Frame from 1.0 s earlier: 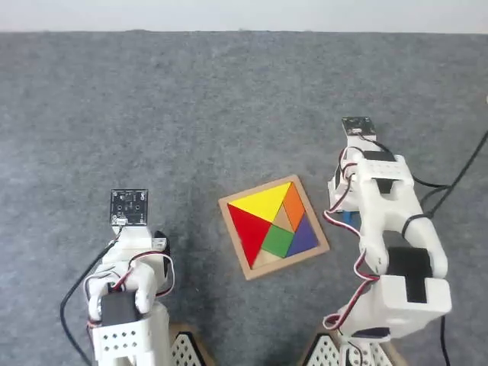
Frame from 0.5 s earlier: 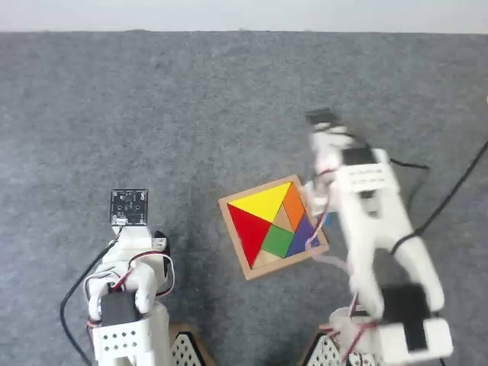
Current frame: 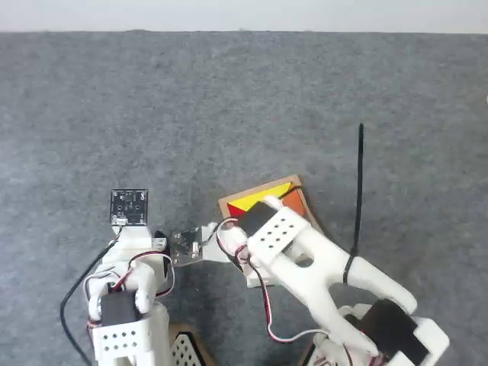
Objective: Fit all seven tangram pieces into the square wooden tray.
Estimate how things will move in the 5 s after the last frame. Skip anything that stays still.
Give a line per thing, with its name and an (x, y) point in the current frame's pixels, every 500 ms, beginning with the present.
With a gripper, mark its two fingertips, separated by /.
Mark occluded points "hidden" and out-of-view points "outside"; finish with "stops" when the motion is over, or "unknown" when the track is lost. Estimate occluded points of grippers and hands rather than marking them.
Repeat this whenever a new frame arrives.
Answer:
right gripper: (268, 269)/(264, 251) (268, 267)/(262, 249) (268, 265)/(261, 248) (269, 265)/(261, 248) (268, 259)/(260, 242) (266, 254)/(260, 236) (268, 251)/(263, 234) (267, 245)/(265, 228) (281, 231)/(286, 216) (326, 214)/(339, 207) (345, 238)/(355, 235)

